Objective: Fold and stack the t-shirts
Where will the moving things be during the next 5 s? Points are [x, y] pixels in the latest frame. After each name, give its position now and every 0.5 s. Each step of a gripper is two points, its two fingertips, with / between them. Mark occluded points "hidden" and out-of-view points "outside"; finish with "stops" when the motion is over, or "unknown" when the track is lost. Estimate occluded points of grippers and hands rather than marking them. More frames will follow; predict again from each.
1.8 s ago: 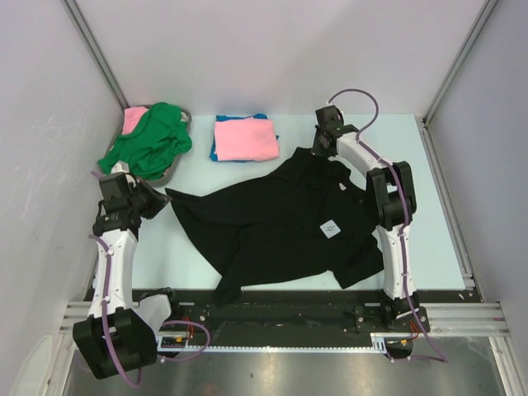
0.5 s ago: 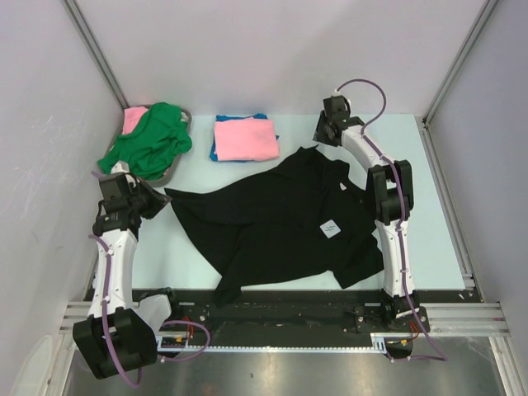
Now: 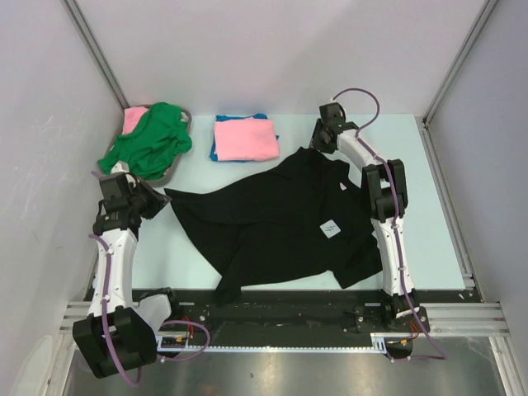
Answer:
black t-shirt: [282, 223] [282, 223] [279, 213] [279, 196] [319, 212] [320, 247] [282, 247] [278, 228] [276, 212] stops
robot's left gripper: [168, 198]/[168, 198] [168, 199]/[168, 199] [168, 179]/[168, 179] [164, 145]/[164, 145] [152, 176]/[152, 176] [155, 148]/[155, 148] [187, 173]/[187, 173] [191, 158]/[191, 158] [191, 140]/[191, 140] [185, 138]/[190, 128] [179, 134]/[188, 121]
robot's right gripper: [313, 147]/[322, 150] [316, 146]/[316, 146] [333, 105]/[333, 105] [391, 74]/[391, 74] outside [475, 71]/[475, 71] [353, 127]/[353, 127] [339, 115]/[339, 115] [335, 97]/[335, 97] [304, 95]/[323, 102] [319, 116]/[339, 125]

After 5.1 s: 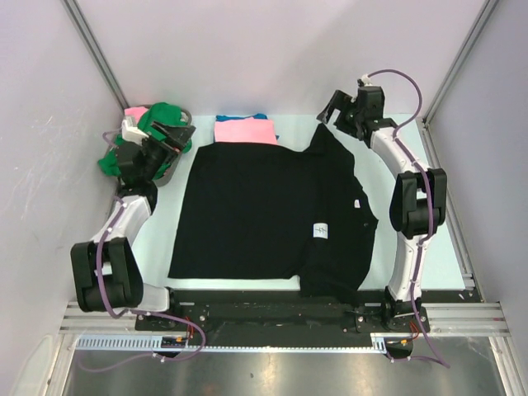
robot's left gripper: [182, 141]/[193, 127] [182, 153]/[194, 139] [182, 155]/[195, 141] stops
robot's right gripper: [318, 118]/[339, 128] [313, 150]/[333, 160] [310, 148]/[329, 160] [306, 147]/[325, 158] [305, 139]/[323, 150] [289, 128]/[303, 141] [284, 119]/[297, 129] [319, 112]/[342, 119] [304, 154]/[324, 161] [304, 151]/[326, 157] [321, 149]/[343, 156]

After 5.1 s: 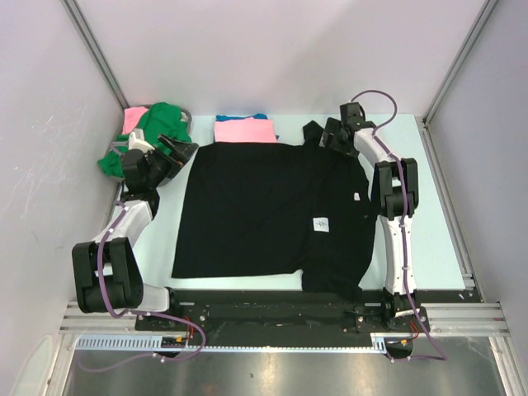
robot's left gripper: [184, 159]/[196, 145] [184, 159]/[196, 145] [184, 160]/[196, 145] [184, 160]/[196, 145] [184, 161]/[196, 146] [184, 162]/[197, 148] [180, 173]/[195, 156] [192, 224]/[210, 210] [184, 267]/[202, 248] [176, 281]/[191, 260] [172, 282]/[185, 261]
robot's right gripper: [324, 148]/[346, 155] [326, 144]/[348, 151] [309, 130]/[329, 141] [299, 128]/[317, 140] [284, 116]/[299, 127] [280, 118]/[294, 128] [327, 100]/[348, 111] [317, 184]/[344, 188] [307, 237]/[334, 235] [307, 247]/[333, 244] [308, 251]/[333, 247]

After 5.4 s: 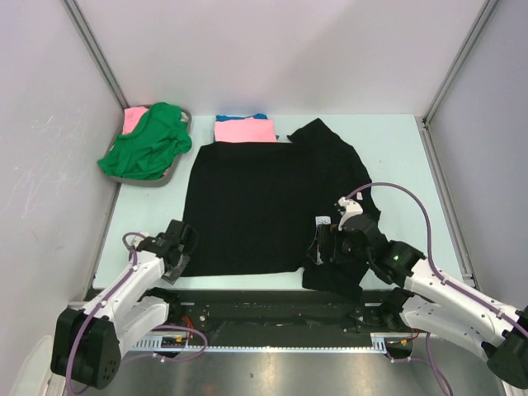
black t-shirt: [278, 210] [279, 210] [280, 208] [281, 207] [281, 207] [281, 204] [280, 200] [279, 190] [279, 187] [279, 185] [278, 182]
robot's left gripper: [172, 276]/[178, 266] [180, 260]/[180, 260] [185, 248]/[185, 248] [188, 241]/[188, 241] [189, 240]/[189, 240] [187, 241]/[187, 241] [183, 227]/[183, 227] [182, 220]/[182, 220] [181, 202]/[181, 202] [185, 200]/[185, 200] [185, 195]/[185, 195]
robot's right gripper: [308, 252]/[333, 248] [315, 251]/[341, 252] [325, 258]/[352, 266] [336, 277]/[364, 290] [341, 285]/[359, 294] [350, 283]/[350, 283] [350, 239]/[350, 239] [353, 204]/[353, 204] [341, 191]/[341, 191] [341, 179]/[341, 179] [330, 166]/[330, 166]

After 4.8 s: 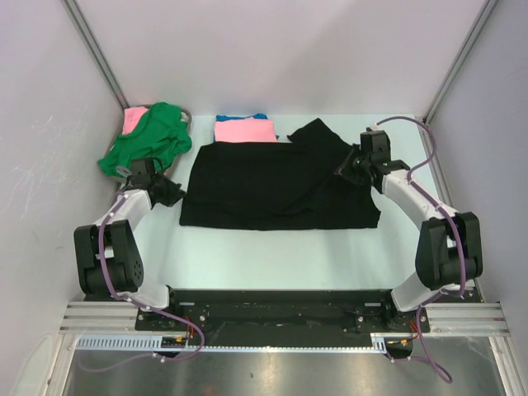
black t-shirt: [279, 183] [278, 182] [278, 181] [278, 181] [278, 181] [278, 181] [278, 183] [282, 192] [287, 210] stops
robot's left gripper: [184, 193]/[184, 193] [179, 203]/[189, 187] [182, 225]/[197, 204] [186, 250]/[200, 227] [194, 227]/[196, 223] [195, 226]/[195, 226] [196, 229]/[196, 229] [195, 239]/[195, 239] [191, 253]/[191, 253] [183, 261]/[194, 236] [188, 244]/[199, 219]
robot's right gripper: [337, 172]/[337, 172] [319, 156]/[333, 165] [332, 172]/[357, 184] [338, 208]/[363, 220] [339, 212]/[364, 224] [353, 216]/[375, 232] [359, 204]/[374, 221] [376, 220]/[376, 220] [386, 245]/[386, 245] [369, 226]/[390, 248] [318, 212]/[337, 226]

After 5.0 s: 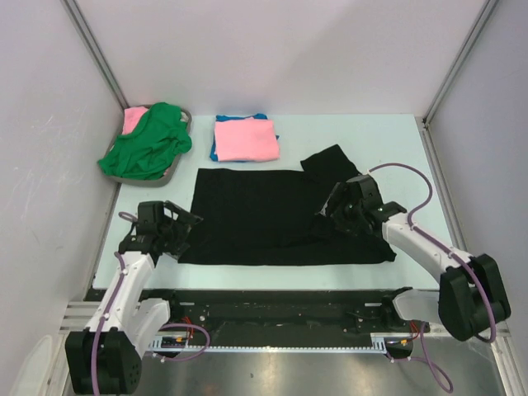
robot's left gripper: [188, 243]/[199, 219] [190, 238]/[202, 215] [192, 241]/[204, 218] [192, 241]/[204, 218] [191, 242]/[203, 219] [189, 243]/[201, 220] [189, 218]/[204, 197] [186, 173]/[202, 161] [196, 171]/[213, 164] [194, 173]/[209, 168] [201, 171]/[204, 170]
robot's right gripper: [317, 212]/[336, 225] [315, 221]/[328, 231] [320, 232]/[331, 240] [323, 233]/[323, 233] [310, 210]/[310, 211] [303, 178]/[321, 190] [350, 153]/[371, 168] [340, 154]/[361, 166] [335, 150]/[354, 162] stops

